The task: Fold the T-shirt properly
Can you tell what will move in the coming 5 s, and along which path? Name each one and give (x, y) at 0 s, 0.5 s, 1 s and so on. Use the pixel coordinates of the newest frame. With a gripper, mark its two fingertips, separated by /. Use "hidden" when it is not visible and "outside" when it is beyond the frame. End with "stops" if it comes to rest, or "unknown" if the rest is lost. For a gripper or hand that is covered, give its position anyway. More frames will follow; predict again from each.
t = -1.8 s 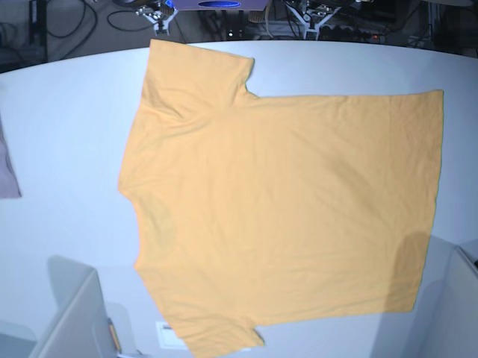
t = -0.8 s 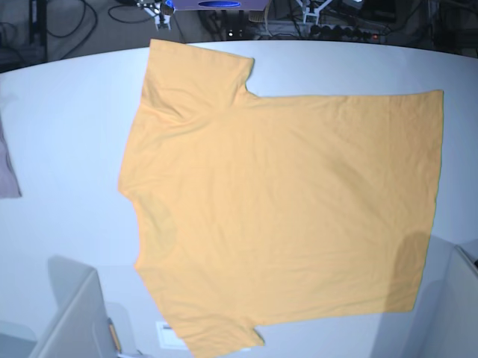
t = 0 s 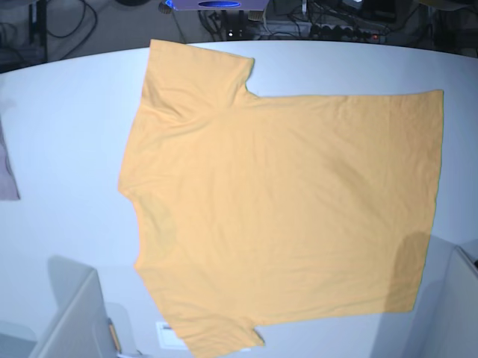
robot's left gripper: outside outside (384, 9)/(384, 9) (404, 51)/(372, 50) (431, 70)/(411, 74) (459, 78)/(441, 87) (453, 74)/(436, 86) (437, 100)/(423, 112) (428, 103)/(428, 104) (429, 96)/(428, 97) (432, 101)/(432, 101)
robot's right gripper: outside outside (110, 44)/(110, 44) (138, 107)/(120, 100) (141, 103)/(127, 95) (170, 90)/(156, 87) (166, 84)/(165, 84) (166, 84)/(165, 84) (166, 84)/(165, 84) (169, 82)/(168, 82) (168, 87)/(168, 87)

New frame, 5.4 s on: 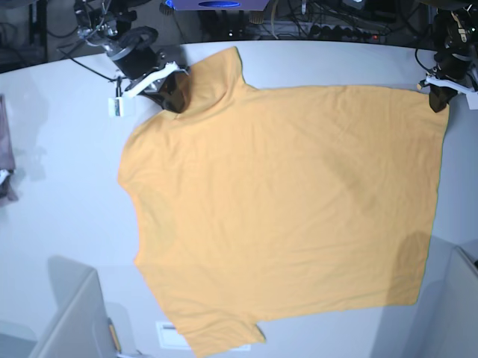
yellow T-shirt: (275, 198) (276, 207) (277, 219) (278, 229) (277, 235) (277, 236) stops
robot's left gripper: (434, 108)/(434, 108) (439, 130)/(439, 130) (443, 145)/(443, 145) (436, 152)/(435, 153) (441, 166)/(441, 167) (438, 174)/(438, 175) (433, 184)/(433, 184) (433, 194)/(432, 194) stops
robot's right gripper: (176, 114)/(175, 114) (175, 161)/(174, 161) (182, 189)/(182, 189) (178, 211)/(177, 211) (173, 224)/(172, 224) (170, 235)/(170, 235) (168, 242)/(168, 242) (168, 238)/(167, 238) (168, 245)/(167, 245) (178, 247)/(177, 247) (178, 252)/(177, 252)

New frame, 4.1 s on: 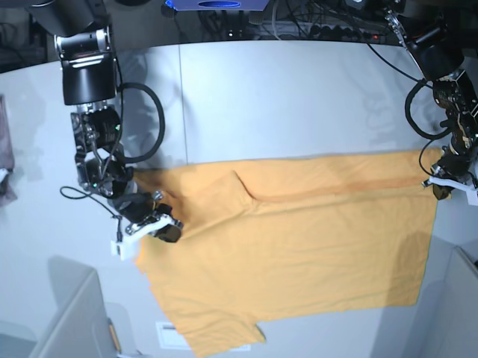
robot's left gripper: (437, 196)/(436, 197) (437, 196)/(436, 197) (430, 199)/(429, 199) (445, 204)/(429, 214) outside/(466, 176) outside/(467, 150) (475, 131)/(467, 137) (473, 127)/(450, 144) (455, 136)/(434, 160) (446, 152)/(429, 179) (436, 157)/(426, 173)
robot's right gripper: (172, 242)/(171, 242) (178, 250)/(178, 250) (177, 248)/(177, 248) (170, 251)/(154, 242) (105, 198)/(94, 185) (128, 173)/(118, 158) (132, 185)/(121, 166) (133, 192)/(122, 173) stops

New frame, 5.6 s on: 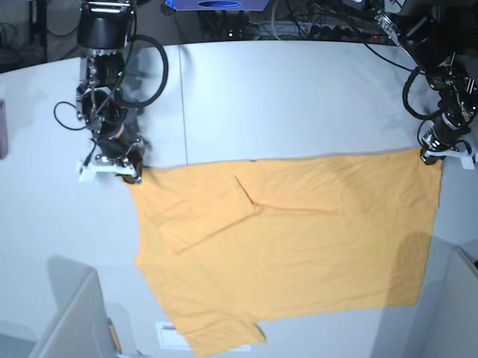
yellow T-shirt: (276, 239) (278, 207) (279, 178) (280, 161) (281, 151) stops
robot's left gripper: (424, 158)/(424, 159) (433, 125)/(432, 125) (434, 97)/(433, 97) (436, 80)/(435, 80) (438, 67)/(438, 67) (444, 65)/(435, 68) outside outside/(463, 133) outside/(463, 128) outside/(463, 128) outside/(477, 153)
robot's right gripper: (128, 179)/(128, 178) (119, 143)/(118, 142) (115, 101)/(114, 100) (115, 87)/(115, 86) (117, 73)/(116, 72) (119, 83)/(106, 68) (100, 123)/(87, 108) (110, 196)/(99, 179) (140, 241)/(126, 225) (168, 247)/(151, 236) (163, 238)/(162, 238)

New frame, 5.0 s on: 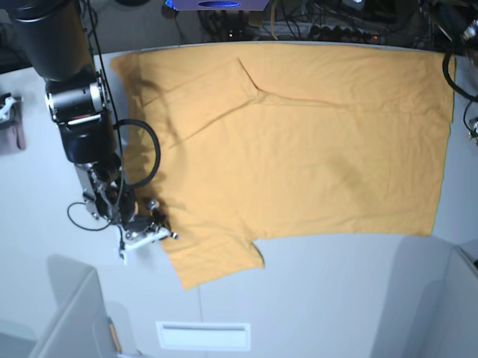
yellow T-shirt: (279, 148) (277, 148) (276, 148) (276, 148) (276, 148) (277, 142) (278, 135) (277, 121) (275, 111) (274, 104) (274, 101)
robot's left gripper: outside/(477, 153) (443, 213)/(421, 219) (448, 216)/(426, 225) (439, 207)/(418, 215) (422, 214)/(421, 214) (430, 218)/(429, 218) (438, 208)/(437, 208) (445, 174)/(444, 174) (446, 158)/(445, 158) (444, 130)/(443, 130) (447, 122)/(446, 122)
robot's right gripper: (163, 238)/(162, 238) (158, 237)/(157, 237) (151, 236)/(151, 236) (151, 236)/(151, 236) (149, 236)/(149, 236) (145, 240)/(145, 240) (131, 223)/(131, 223) (122, 185)/(122, 184) (125, 150)/(125, 150) (129, 116)/(129, 116) (128, 108)/(128, 108)

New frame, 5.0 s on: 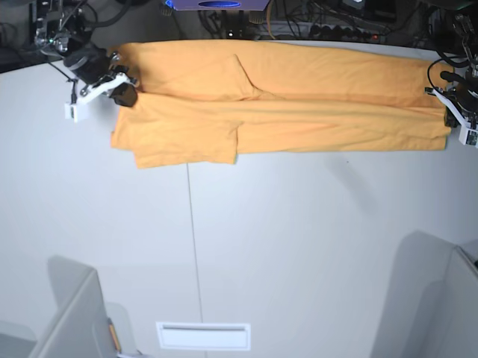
yellow T-shirt: (274, 101) (274, 100) (272, 99) (272, 99) (269, 119) (270, 119) stops
robot's left gripper: (447, 122)/(446, 122) (449, 129)/(448, 128) (465, 146)/(439, 140) (436, 132)/(435, 132) (424, 149)/(424, 149) (456, 147)/(455, 147) (466, 133)/(435, 136) (446, 136)/(418, 140) (431, 143)/(428, 143) (455, 151)/(453, 151) (363, 147)/(360, 146)
robot's right gripper: (128, 108)/(128, 108) (132, 100)/(132, 100) (117, 108)/(106, 104) (149, 114)/(149, 114) (129, 146)/(129, 146) (143, 150)/(143, 150) (153, 128)/(153, 128) (153, 129)/(153, 128) (153, 129)/(152, 129) (159, 139)/(159, 139) (160, 140)/(159, 140)

